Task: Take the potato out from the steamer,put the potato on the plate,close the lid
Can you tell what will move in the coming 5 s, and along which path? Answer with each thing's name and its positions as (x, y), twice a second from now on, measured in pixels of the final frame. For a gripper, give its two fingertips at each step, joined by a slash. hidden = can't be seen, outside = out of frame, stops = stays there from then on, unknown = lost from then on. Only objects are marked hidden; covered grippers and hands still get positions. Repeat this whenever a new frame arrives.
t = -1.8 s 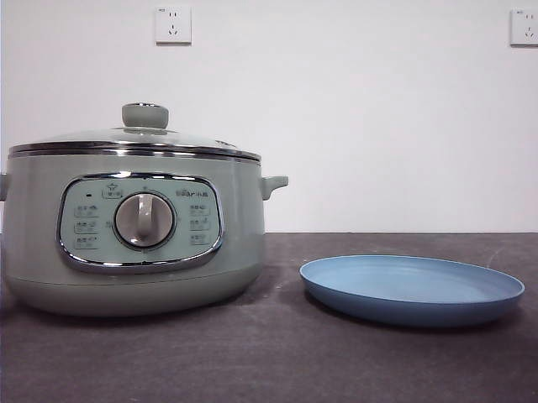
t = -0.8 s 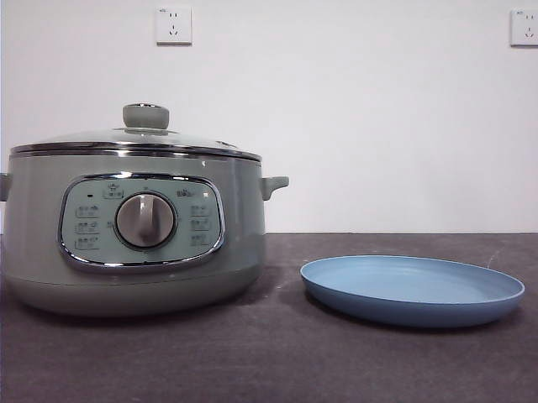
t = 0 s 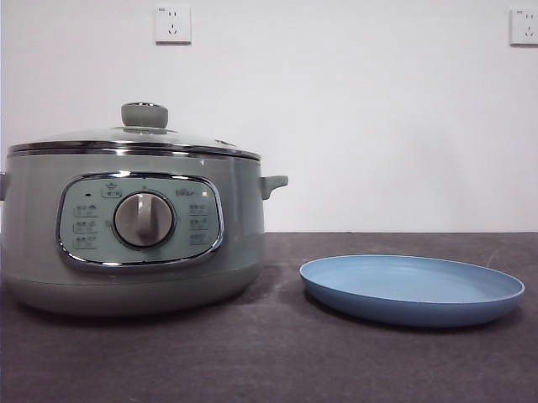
glass lid with grey knob: (135, 138) (135, 138) (135, 138) (135, 138) (135, 138) (135, 138) (136, 123) (124, 42) hidden hidden hidden
left gripper: outside outside (106, 50)/(158, 26) (121, 120)/(174, 103) (124, 124)/(168, 113) (127, 121)/(166, 116) (129, 97)/(166, 96) (119, 8)/(151, 12) outside outside outside
right gripper: outside outside outside outside outside outside outside outside outside (134, 93)/(208, 124) (119, 194)/(181, 200)

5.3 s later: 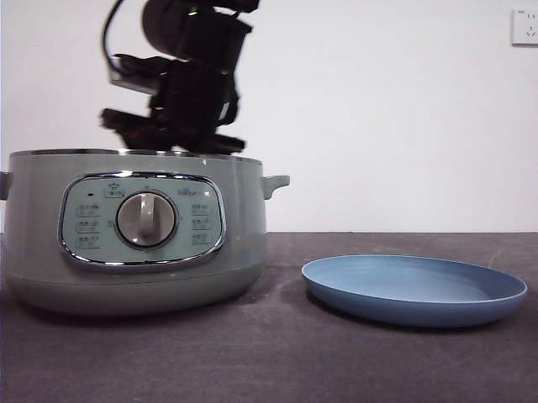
glass lid with grey knob: hidden hidden hidden hidden hidden hidden (129, 53) (130, 97) (130, 135) (138, 137) (139, 138)
brown potato: hidden hidden (441, 115) (414, 228) (399, 266) stops
left gripper: outside outside outside outside outside outside outside (126, 65)/(164, 65) (127, 109)/(165, 111) (132, 115)/(170, 114) (130, 107)/(175, 95)
right gripper: (133, 207)/(178, 206) outside (418, 112)/(467, 105) (391, 224)/(442, 219) (377, 278)/(434, 275) (378, 168)/(453, 183) (405, 29)/(478, 58) (418, 23)/(492, 48) (420, 25)/(495, 51) (422, 27)/(498, 54) (423, 28)/(498, 58)

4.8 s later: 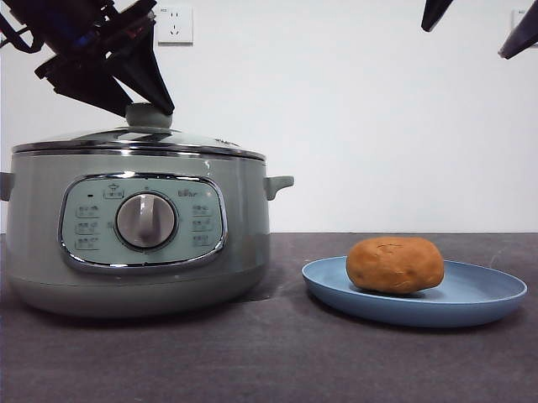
left gripper: (133, 117)/(171, 114) (126, 91)/(182, 64) outside outside outside outside outside outside outside outside outside
right gripper: (426, 30)/(502, 57) (417, 23)/(491, 58) (370, 0)/(406, 14) outside outside outside outside outside outside outside outside

